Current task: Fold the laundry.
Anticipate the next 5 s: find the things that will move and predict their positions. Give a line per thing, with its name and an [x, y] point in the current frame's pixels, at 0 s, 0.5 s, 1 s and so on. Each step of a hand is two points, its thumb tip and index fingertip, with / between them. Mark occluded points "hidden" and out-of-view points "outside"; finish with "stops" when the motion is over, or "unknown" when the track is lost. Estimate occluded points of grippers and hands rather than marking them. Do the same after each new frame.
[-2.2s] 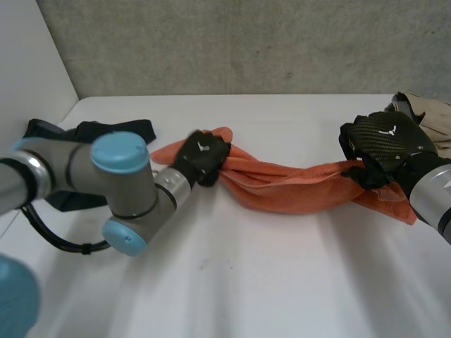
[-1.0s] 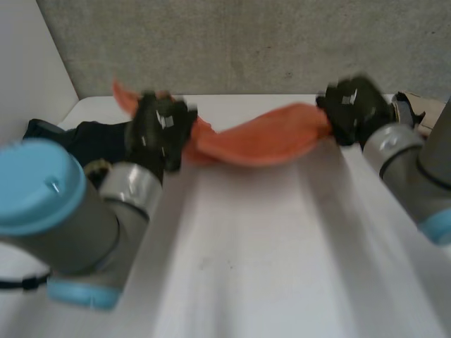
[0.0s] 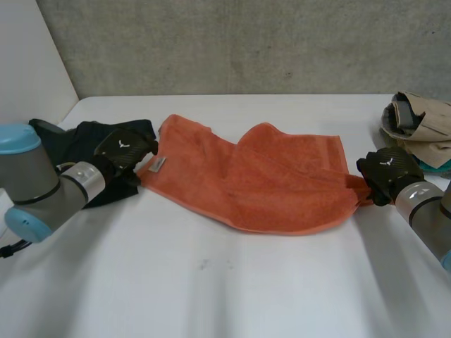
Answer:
orange towel: [254, 180] [254, 180] [254, 180] [256, 180] [254, 180] [257, 230] [289, 215] stops
left robot hand: [137, 183]/[155, 149] [144, 187]/[161, 156] [149, 183]/[165, 155] [152, 174]/[167, 150] [138, 173]/[150, 149] [95, 273]/[111, 248] [137, 173]/[148, 149] [143, 174]/[155, 148] [144, 176]/[156, 151] [143, 179]/[156, 154] [143, 180]/[155, 155]
right robot hand: [369, 197]/[360, 168] [369, 201]/[358, 172] [368, 205]/[356, 177] [367, 208]/[354, 180] [373, 211]/[359, 183] [417, 280]/[387, 246] [390, 183]/[375, 161] [365, 270]/[347, 239] [365, 293]/[342, 256] [373, 274]/[352, 241] [399, 249]/[380, 218]

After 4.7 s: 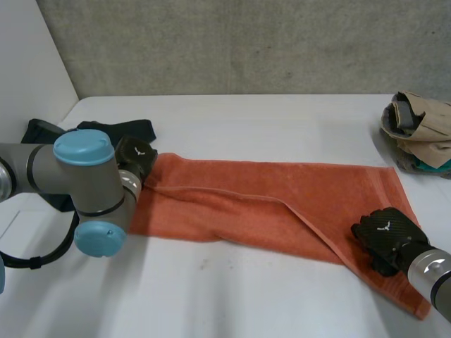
orange towel: [285, 215] [285, 215] [284, 214] [279, 212] [274, 212] [276, 206] [280, 196] [278, 191] stops
left robot hand: [143, 180]/[156, 155] [142, 180]/[155, 155] [143, 180]/[156, 151] [142, 181]/[156, 154] [126, 218]/[142, 188] [128, 214]/[144, 184] [155, 160]/[167, 130] [165, 153]/[177, 117] [167, 161]/[178, 125] [169, 169]/[180, 132] [169, 175]/[182, 134]
right robot hand: [376, 266]/[356, 234] [414, 238]/[395, 208] [378, 272]/[358, 231] [379, 260]/[366, 233] [402, 254]/[393, 229] [413, 229]/[403, 204] [398, 186]/[380, 155] [391, 176]/[369, 135] [393, 191]/[374, 153] [395, 207]/[379, 170] [405, 215]/[396, 185]

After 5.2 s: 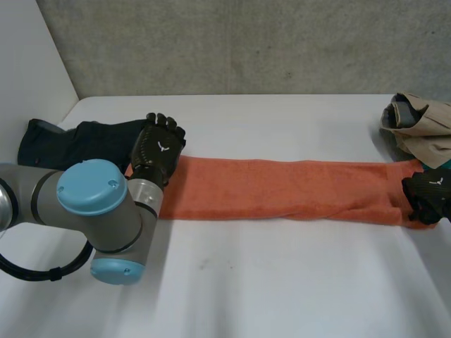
orange towel: [278, 191] [278, 191] [278, 191] [261, 195] [243, 199] [244, 199] [245, 200] [245, 200] [251, 201] [266, 204] [271, 206]
left robot hand: [169, 176]/[183, 132] [158, 180]/[174, 125] [159, 185]/[175, 132] [136, 177]/[149, 120] [113, 169]/[123, 108] [182, 189]/[202, 130] [207, 188]/[226, 136] [194, 177]/[208, 130] [205, 186]/[225, 134] [182, 181]/[199, 126] [162, 178]/[176, 118]
right robot hand: [412, 217]/[407, 190] [450, 189]/[447, 176] [416, 217]/[409, 196] [300, 215]/[288, 195] [185, 214]/[168, 194] [271, 227]/[254, 190] [322, 234]/[304, 187] [321, 232]/[303, 188] [327, 231]/[310, 191] [343, 226]/[327, 193] [292, 230]/[276, 207]

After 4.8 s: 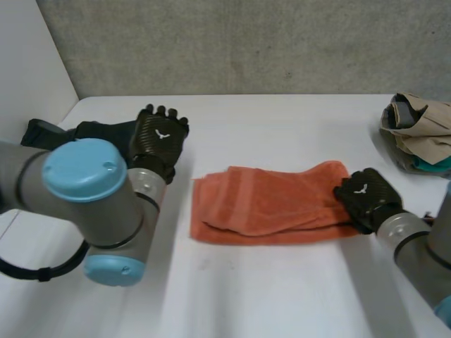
orange towel: [275, 206] [266, 206] [266, 206] [265, 206] [258, 205] [250, 209] [249, 209] [246, 210] [245, 209] [244, 204] [244, 203]
left robot hand: [169, 177]/[184, 122] [151, 179]/[163, 113] [188, 171]/[202, 101] [186, 182]/[201, 114] [177, 182]/[190, 113] [176, 176]/[186, 107] [226, 211]/[242, 151] [221, 212]/[248, 148] [244, 206]/[302, 124] [242, 205]/[300, 125] [240, 203]/[298, 123]
right robot hand: [352, 224]/[338, 194] [201, 238]/[183, 225] [310, 203]/[290, 149] [284, 210]/[263, 169] [259, 200]/[238, 165] [238, 229]/[205, 175] [275, 214]/[257, 160] [277, 224]/[255, 170] [263, 262]/[239, 211] [255, 236]/[242, 199] [258, 240]/[243, 197]

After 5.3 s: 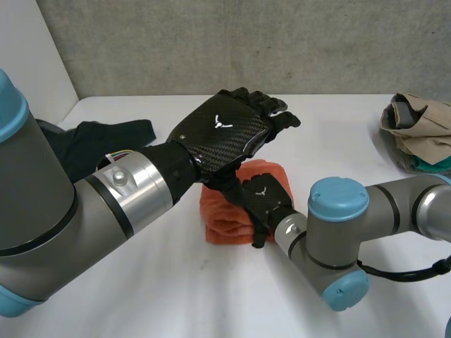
orange towel: [245, 202] [255, 182] [260, 169] [306, 128] [428, 49] [439, 107] [435, 110] stops
dark shorts: [81, 161] [81, 161] [81, 161] [81, 161] [81, 161] [81, 161] [81, 161] [81, 161] [121, 173] [172, 189] [222, 205]
left robot hand: [240, 202]/[297, 123] [236, 199]/[292, 120] [236, 199]/[292, 120] [235, 197]/[291, 118] [232, 194]/[288, 112] [233, 197]/[288, 117] [233, 192]/[288, 109] [103, 144]/[120, 79] [110, 150]/[125, 90] [160, 172]/[185, 112] [210, 194]/[245, 134]
right robot hand: [258, 244]/[243, 197] [271, 204]/[256, 163] [280, 184]/[265, 148] [330, 137]/[316, 104] [450, 42]/[445, 11] outside outside [321, 153]/[300, 77] [329, 165]/[309, 94] [340, 181]/[320, 115] [351, 197]/[331, 135]

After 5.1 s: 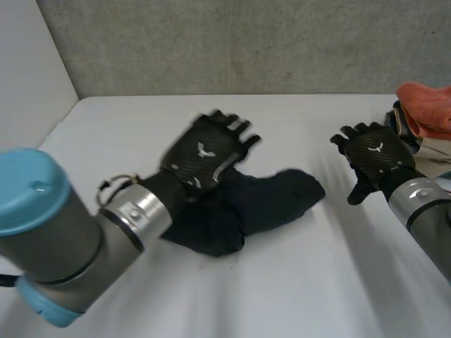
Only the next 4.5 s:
dark shorts: [233, 208] [227, 208] [222, 206] [222, 214] [222, 222] [223, 194] [231, 126] [240, 183] [240, 190] [241, 193]
left robot hand: [220, 199]/[257, 139] [109, 233]/[116, 164] [159, 201]/[178, 169] [171, 183]/[188, 151] [184, 165]/[199, 134] [194, 151]/[208, 120] outside [193, 217]/[207, 165] [178, 237]/[195, 194] [187, 241]/[204, 207]
right robot hand: [353, 200]/[333, 139] [300, 197]/[251, 153] [285, 201]/[264, 171] [274, 186]/[254, 158] [262, 172]/[245, 145] [252, 161]/[237, 135] outside [327, 211]/[308, 176] [336, 214]/[319, 177] [336, 215]/[320, 179]

